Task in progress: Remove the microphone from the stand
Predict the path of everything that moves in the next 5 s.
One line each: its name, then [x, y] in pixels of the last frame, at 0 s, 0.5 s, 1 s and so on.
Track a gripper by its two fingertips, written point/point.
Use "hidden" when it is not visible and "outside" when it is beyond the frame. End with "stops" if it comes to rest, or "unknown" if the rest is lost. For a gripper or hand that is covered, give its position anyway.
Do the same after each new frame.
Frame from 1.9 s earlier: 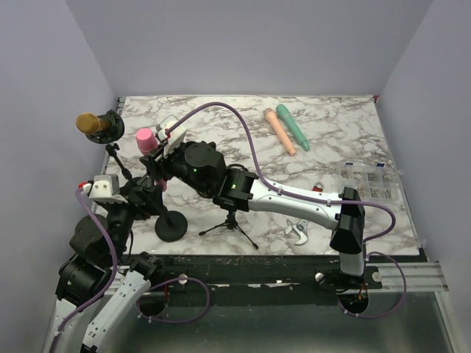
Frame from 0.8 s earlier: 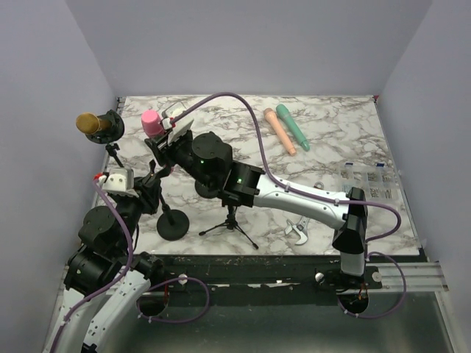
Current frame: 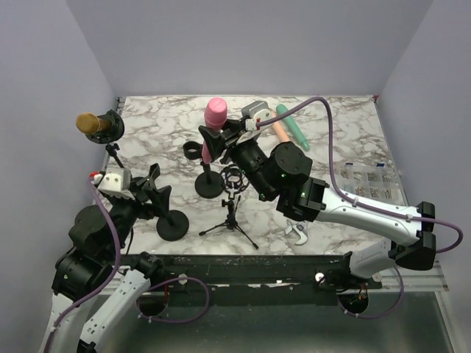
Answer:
pink microphone: [212, 131] [217, 136] [221, 136] [242, 120] [264, 136] [265, 147] [264, 140] [264, 135] [263, 137] stops
robot's left gripper: [140, 181]/[170, 185] [132, 175]/[162, 179] [138, 171]/[159, 174] [135, 169]/[164, 173] [117, 169]/[151, 175] [111, 169]/[146, 176] [116, 168]/[150, 176] [119, 168]/[153, 175] [122, 168]/[155, 175] [136, 164]/[167, 168] [145, 172]/[162, 174]
robot's right gripper: [201, 126]/[214, 118] [206, 131]/[219, 124] [211, 131]/[224, 124] [228, 121]/[242, 116] [259, 123]/[268, 118] [256, 141]/[264, 137] [256, 131]/[263, 127] [251, 132]/[267, 122] [250, 120]/[271, 110] [254, 128]/[276, 121] [260, 117]/[284, 110]

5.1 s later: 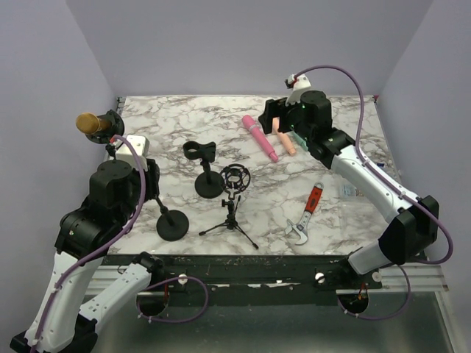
gold microphone: [95, 124] [95, 124] [95, 124] [95, 124] [95, 124] [95, 124] [95, 124] hidden [90, 121] [88, 123] [85, 125]
black round-base stand with spring clip: [167, 208] [168, 209] [172, 212] [178, 214] stops
robot's left gripper: [147, 172]/[159, 173] [156, 169]/[160, 169] [169, 186]/[173, 185] [161, 191]/[179, 187] [138, 167]/[169, 164] [97, 152]/[133, 145] [91, 137]/[125, 123] [86, 142]/[115, 123] [88, 132]/[97, 125] [81, 121]/[81, 121] [57, 124]/[69, 115]
robot's right gripper: [260, 118]/[284, 111] [259, 119]/[283, 112] [259, 122]/[283, 115] [261, 124]/[284, 118] [261, 124]/[284, 118] [256, 127]/[278, 121] stops

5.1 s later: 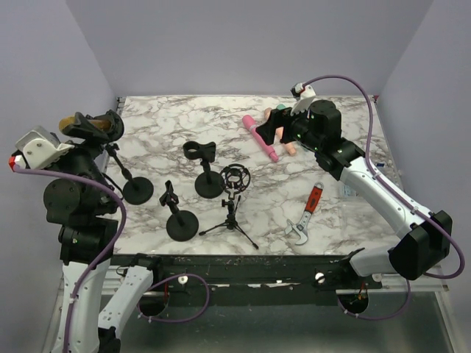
gold microphone: [85, 125] [84, 127] [84, 127] [89, 125] [79, 119] [65, 107] [138, 113] [211, 151] [212, 159] [210, 160] [210, 155]
black round-base stand with shock mount: [120, 157] [120, 157] [120, 157] [120, 157] [115, 158] [112, 159] stops
robot's left gripper: [55, 129]/[77, 112] [91, 143]/[120, 126] [80, 132]/[110, 114] [74, 124]/[92, 111] [70, 116]/[78, 110] [54, 104]/[64, 97] [149, 98]/[157, 102] [210, 140]/[212, 147] [212, 149]/[213, 156] [211, 148]/[213, 155] [210, 144]/[212, 152]
robot's right gripper: [257, 129]/[279, 121] [257, 130]/[279, 122] [255, 132]/[276, 125] [255, 133]/[276, 125] [255, 133]/[276, 126] [255, 133]/[276, 126] [249, 139]/[265, 131] [230, 168]/[226, 154] [219, 173]/[211, 166] [216, 176]/[209, 171] [215, 173]/[211, 169]

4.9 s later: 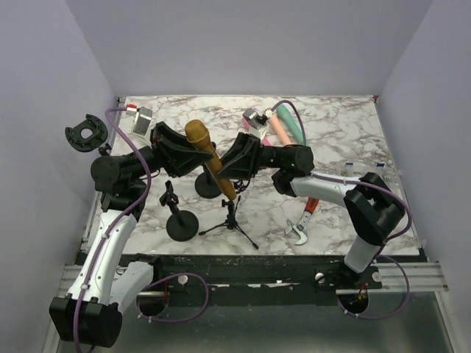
gold microphone: [210, 159] [220, 136] [251, 121] [242, 138] [242, 144] stops
robot's left gripper: [211, 145]/[212, 152] [194, 126]/[210, 140] [183, 128]/[203, 136] [182, 128]/[203, 135] [183, 129]/[203, 135] [183, 130]/[204, 136] [173, 139]/[196, 145] [121, 138]/[154, 138] [106, 137]/[135, 125] [101, 148]/[114, 140] [95, 149]/[105, 142]
robot's right gripper: [214, 174]/[210, 170] [219, 137]/[222, 132] [252, 129]/[261, 126] [243, 144]/[250, 140] [243, 150]/[249, 147] [242, 153]/[249, 149] [237, 154]/[249, 147] [233, 142]/[253, 134] [247, 155]/[268, 148] [258, 150]/[280, 145] [259, 148]/[281, 143]

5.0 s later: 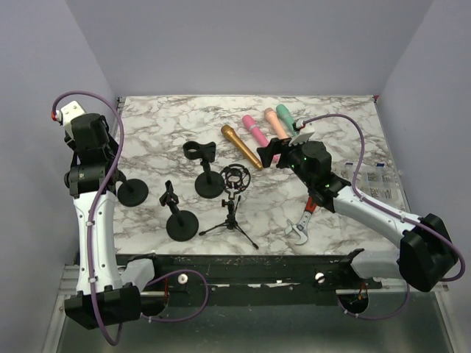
black round-base stand with shock mount: [110, 160] [110, 160] [110, 160] [111, 160] [113, 162] [120, 170] stops
robot's left gripper: [96, 149]/[105, 142] [95, 146]/[101, 142] [96, 146]/[100, 143] [98, 148]/[101, 145] [104, 149]/[106, 146] [117, 164]/[119, 162] [115, 173]/[122, 166] [116, 163]/[137, 150] [138, 145]/[164, 147] [133, 152]/[163, 163] unknown
robot's right gripper: [259, 148]/[281, 143] [259, 149]/[281, 144] [259, 149]/[281, 144] [259, 148]/[281, 144] [259, 149]/[281, 144] [259, 149]/[281, 144] [259, 149]/[281, 144] [259, 150]/[281, 145] [285, 144]/[310, 141] [344, 146]/[373, 150] unknown

